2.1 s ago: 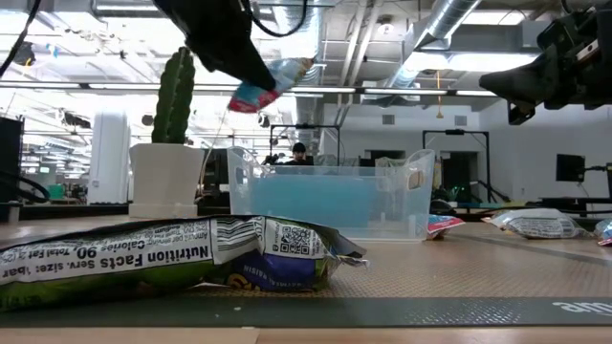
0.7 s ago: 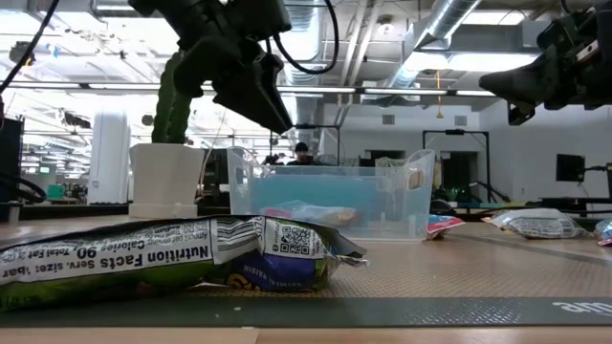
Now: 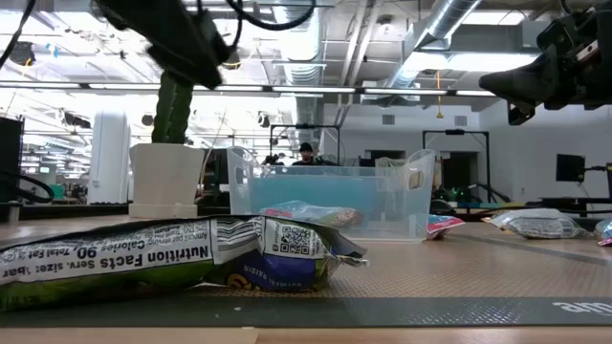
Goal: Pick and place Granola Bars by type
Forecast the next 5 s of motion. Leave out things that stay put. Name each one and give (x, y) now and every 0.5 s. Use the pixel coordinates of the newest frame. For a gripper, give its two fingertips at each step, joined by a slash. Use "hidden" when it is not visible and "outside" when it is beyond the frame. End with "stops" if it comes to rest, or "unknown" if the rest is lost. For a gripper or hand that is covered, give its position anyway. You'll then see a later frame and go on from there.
purple and blue granola bar: (168, 260) (168, 260) (168, 260) (169, 261) (172, 266) (170, 264) (245, 97) (284, 29) (282, 59) (280, 74) (285, 106)
robot's left gripper: (221, 83)/(203, 61) (116, 65)/(86, 15) (165, 135)/(135, 103) (172, 210)/(140, 200) (145, 278)/(98, 283) (128, 279)/(117, 280) (233, 96)/(228, 86) (293, 19)/(295, 17) (278, 62)/(280, 62) (275, 73)/(277, 74) (279, 104)/(280, 105)

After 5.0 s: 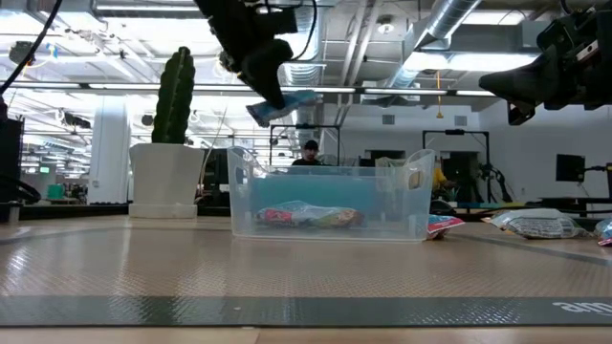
purple and blue granola bar: (285, 106) (295, 146) hidden hidden hidden hidden hidden hidden hidden hidden hidden
robot's left gripper: (279, 104)/(280, 105) (292, 145)/(293, 146) (288, 151)/(291, 154) (286, 143)/(287, 145) (213, 132)/(207, 129) (187, 116)/(179, 111) (176, 98)/(168, 92) (159, 97)/(149, 91) (153, 89)/(141, 82) stops

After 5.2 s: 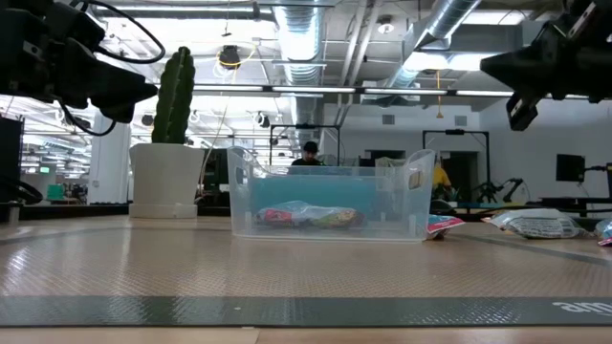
pink and green granola bar: (430, 226) (430, 226) (430, 226) (430, 226) (430, 226) (433, 223) (437, 220) (435, 217) (427, 188) (400, 122) (373, 110)
robot's right gripper: (480, 68)/(480, 68) (459, 79)/(459, 79) (435, 117)/(435, 117) (446, 165)/(446, 166) (433, 182)/(446, 194) (411, 201)/(432, 218) (414, 221)/(436, 230) (425, 224)/(433, 227) (417, 189)/(422, 192) (382, 104)/(384, 108) (365, 90)/(365, 92)

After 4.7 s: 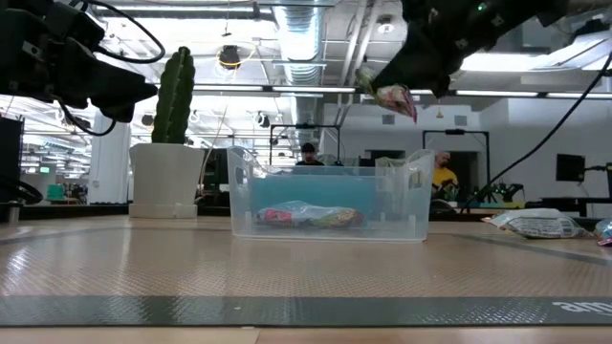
pink and green granola bar: (386, 94) (363, 121) (354, 147) (344, 172) (335, 198) stops
white granola bar: (537, 224) (537, 224) (537, 224) (537, 224) (537, 224) (537, 224) (537, 224) (537, 224) (536, 224) (531, 223) (507, 207)
robot's right gripper: (376, 86)/(377, 89) (350, 111)/(350, 113) (342, 145)/(343, 146) (342, 143)/(345, 147) (411, 143)/(416, 143) (495, 157)/(493, 151) (524, 198)/(519, 195) (530, 199)/(521, 196) (547, 229)/(533, 222) (527, 231)/(523, 229) (506, 223)/(505, 222)

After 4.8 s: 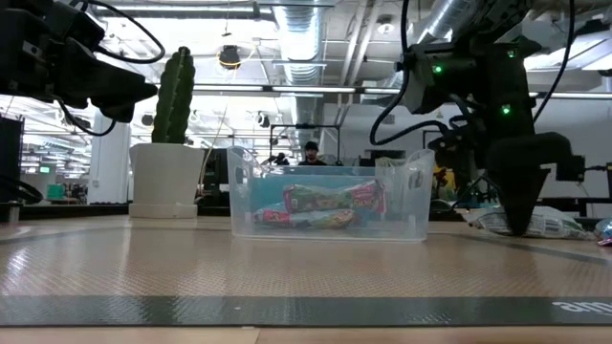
white granola bar: (525, 223) (477, 182) (381, 117) (344, 104) (328, 123) (317, 140) hidden hidden hidden hidden hidden
robot's right gripper: (520, 230)/(519, 230) (468, 186)/(469, 185) (370, 112)/(372, 113) (335, 103)/(337, 103) (317, 123)/(318, 123) (310, 147)/(313, 146) (324, 154)/(330, 153) (389, 144)/(392, 143) (481, 121)/(486, 118) outside outside

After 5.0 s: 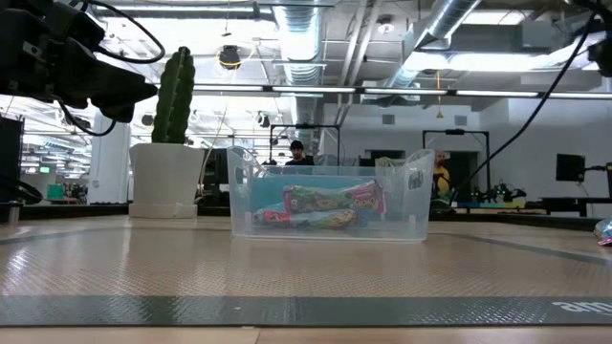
orange-brown granola bar: hidden hidden hidden hidden hidden hidden (493, 151) (414, 131) (362, 116) (342, 127) (326, 150)
pink and blue granola bar: (605, 232) (605, 232) (605, 232) (605, 232) (593, 229) (587, 228) stops
robot's right gripper: outside outside outside outside outside (564, 168)/(565, 167) (466, 135)/(467, 135) (396, 120)/(396, 120) (349, 108)/(349, 107) (338, 112)/(338, 112) (320, 145)/(320, 145)

